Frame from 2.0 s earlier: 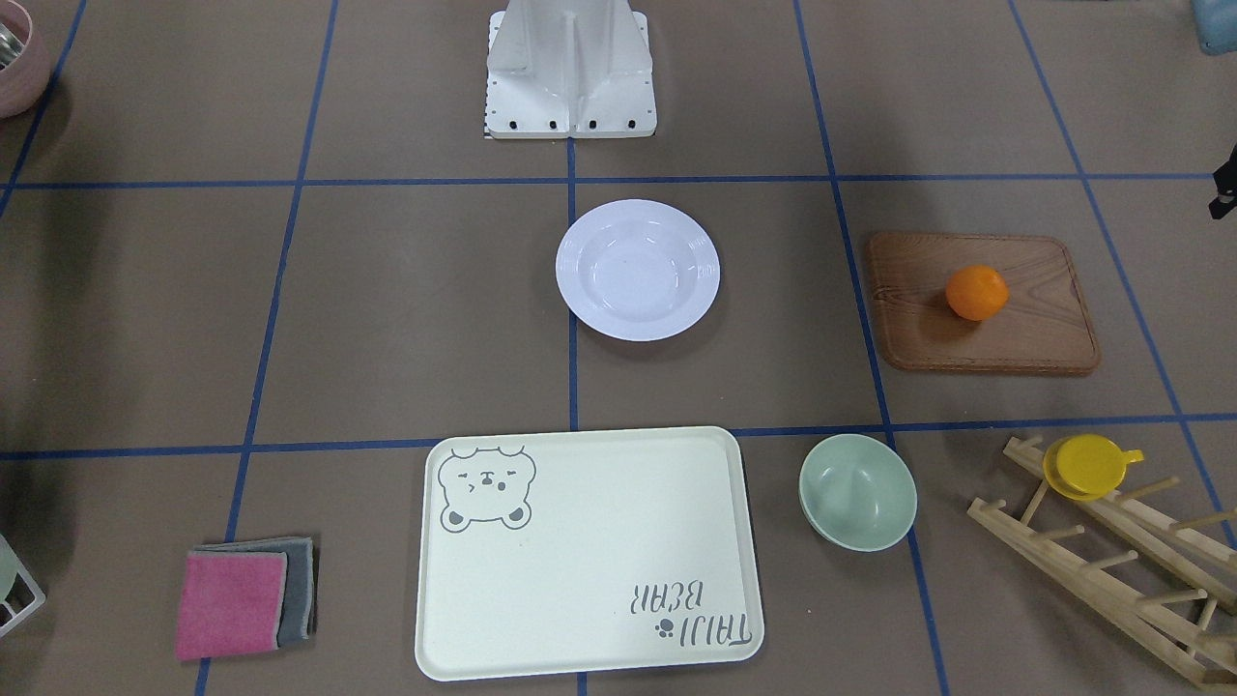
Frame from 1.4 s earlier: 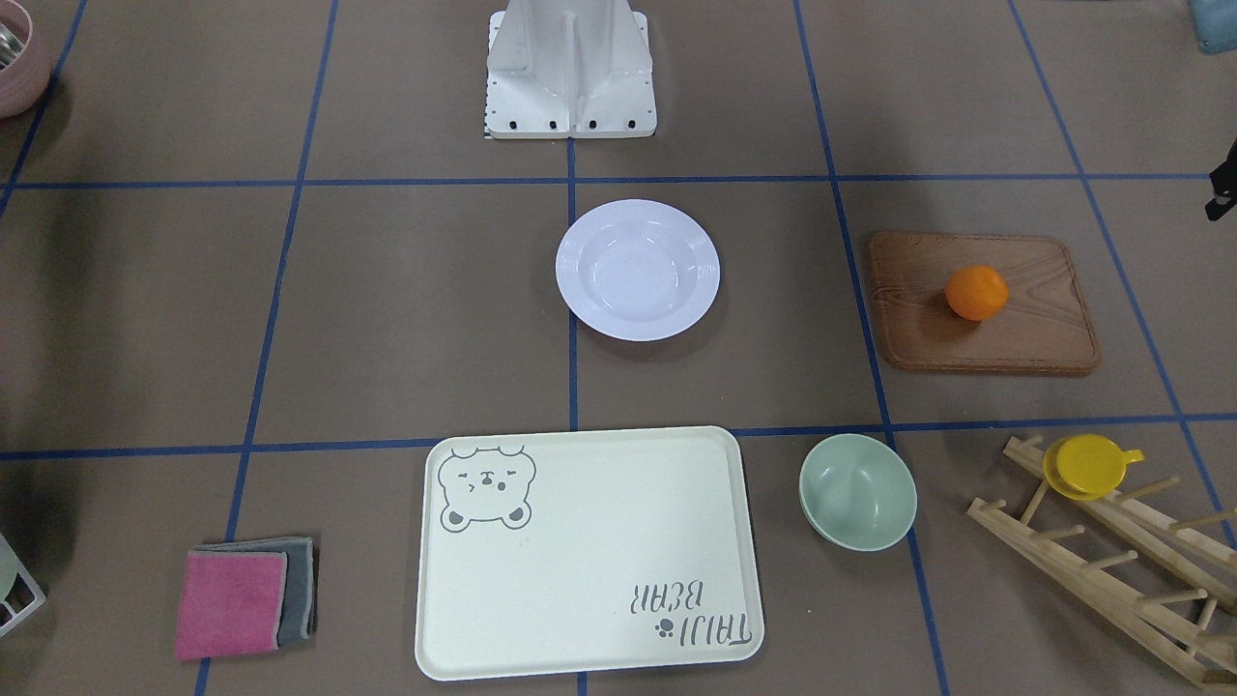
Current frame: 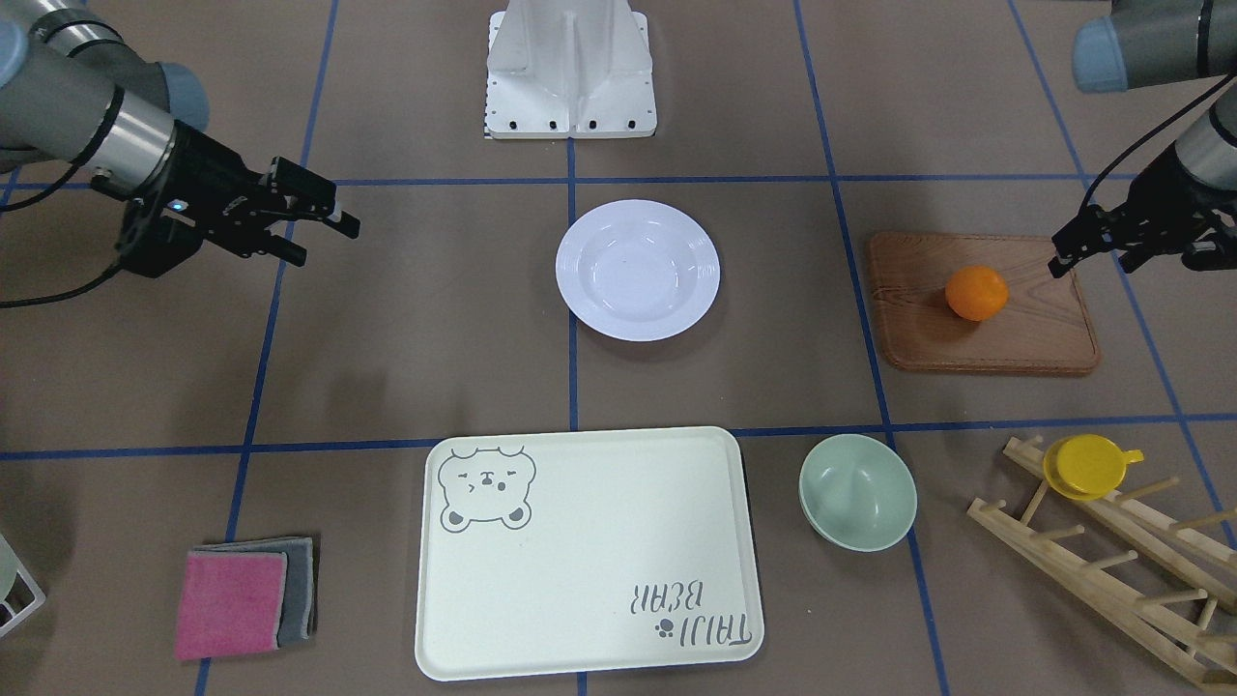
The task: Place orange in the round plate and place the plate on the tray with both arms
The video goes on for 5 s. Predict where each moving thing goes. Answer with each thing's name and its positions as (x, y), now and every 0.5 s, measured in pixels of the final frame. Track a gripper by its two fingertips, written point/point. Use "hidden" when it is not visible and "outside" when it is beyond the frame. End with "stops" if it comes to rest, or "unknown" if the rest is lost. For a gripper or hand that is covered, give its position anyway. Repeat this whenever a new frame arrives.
orange: (976, 292) (976, 292) (976, 292) (976, 293) (976, 294) (969, 292) (926, 292) (818, 282) (702, 249) (683, 240) (666, 239)
robot's left gripper: (1120, 267)/(1054, 271) (1061, 282)/(999, 287) (1040, 292)/(979, 298) (1017, 299)/(959, 305) (1007, 294)/(950, 300) (993, 291)/(941, 296) (960, 291)/(912, 296) (827, 280)/(776, 288) (729, 249)/(677, 255) (706, 237)/(652, 242) (705, 237)/(650, 242)
robot's right gripper: (358, 232)/(308, 260) (441, 212)/(396, 240) (459, 210)/(415, 236) (466, 208)/(422, 234) (471, 204)/(427, 232) (474, 203)/(430, 231) (502, 206)/(460, 238) (548, 227)/(508, 258) (564, 252)/(524, 280) (577, 251)/(537, 276) (592, 246)/(553, 270)

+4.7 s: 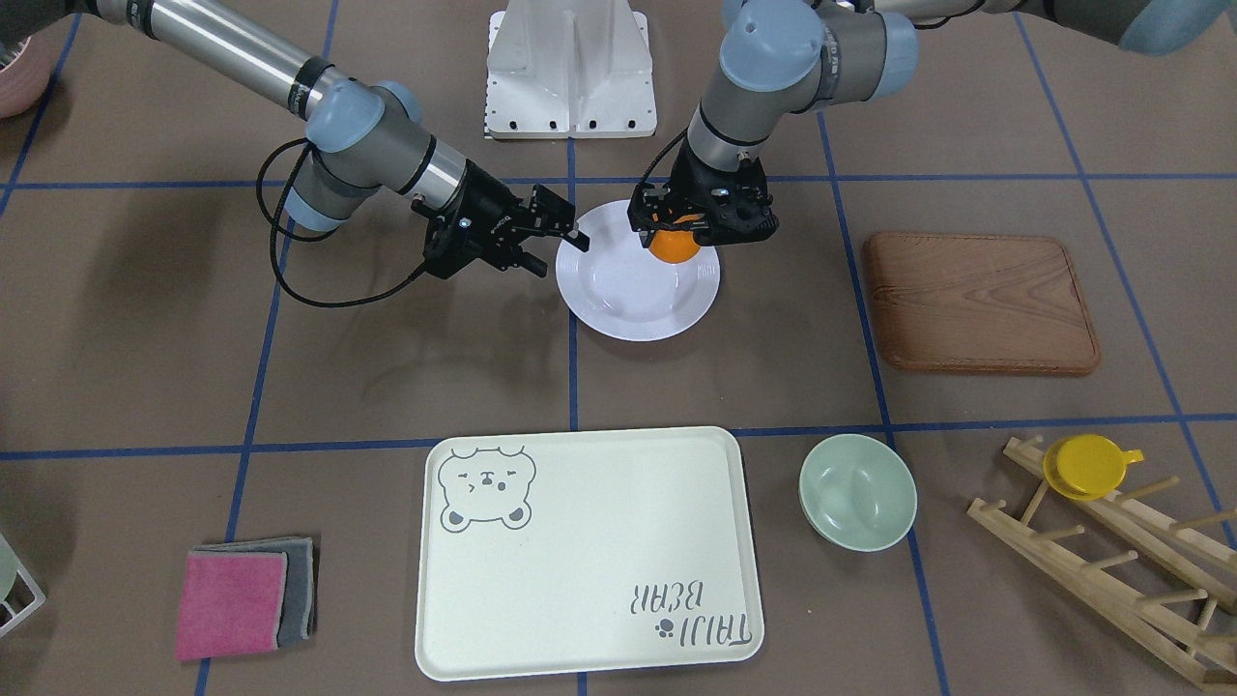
orange: (675, 236) (659, 241) (643, 245) (635, 250) (671, 252) (700, 256) (718, 263) (694, 326) (655, 411) (615, 496) (602, 522)
white round plate: (638, 269) (645, 269) (651, 269) (660, 269) (679, 267) (692, 265) (696, 260) (669, 316) (628, 396) (588, 476) (577, 501)
robot's left gripper: (703, 236)/(650, 240) (711, 239)/(650, 244) (715, 238)/(652, 242) (719, 239)/(656, 243) (732, 237)/(667, 238) (747, 232)/(681, 231) (755, 232)/(688, 231) (783, 231)/(715, 228) (924, 249)/(849, 239) (1006, 262)/(926, 249) (1012, 263)/(932, 250)
robot's right gripper: (585, 248)/(546, 272) (594, 246)/(557, 269) (600, 250)/(566, 271) (607, 247)/(579, 266) (608, 245)/(598, 252) (625, 247)/(623, 248) (630, 238)/(629, 239) (634, 232)/(633, 233) (605, 299)/(603, 300) (535, 401)/(534, 402) (528, 429)/(527, 428)

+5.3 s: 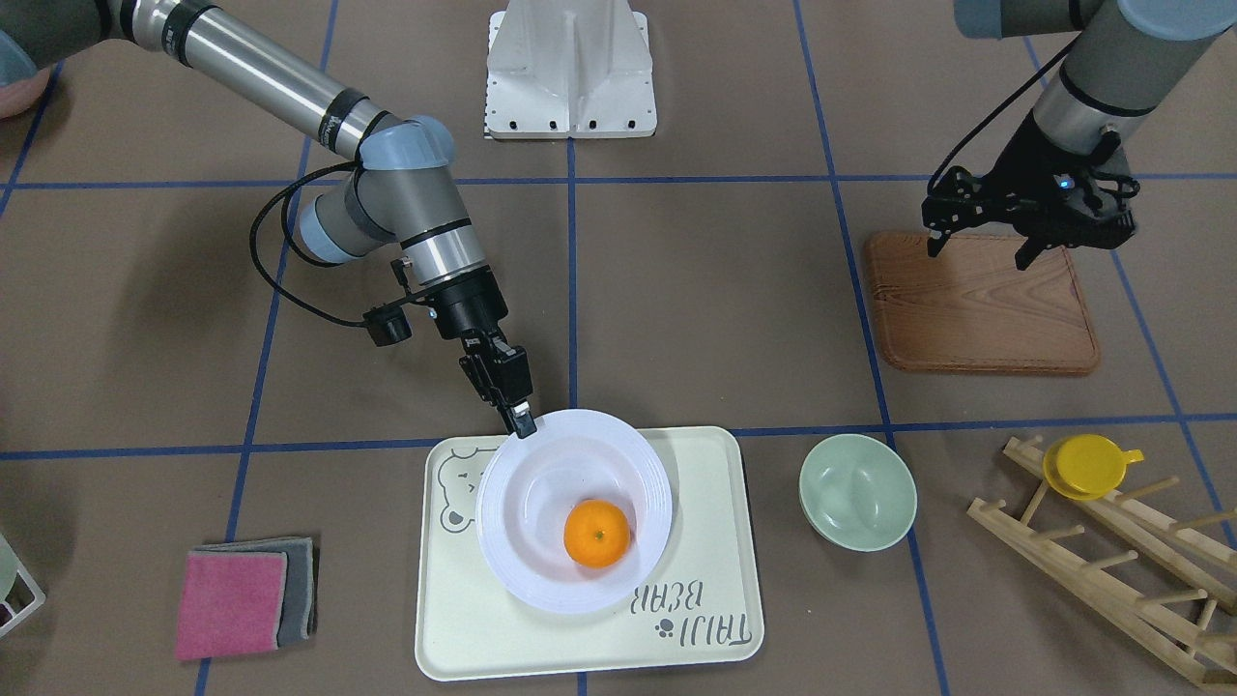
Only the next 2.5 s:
robot's left gripper: (1014, 263)/(933, 251) (1017, 263)/(937, 250) (1029, 261)/(948, 248) (1098, 256)/(1015, 241) (1186, 236)/(1101, 221) (1214, 220)/(1131, 209)
robot's right gripper: (528, 435)/(520, 434) (510, 411)/(463, 403) (401, 350)/(327, 353) (159, 350)/(70, 362) outside outside

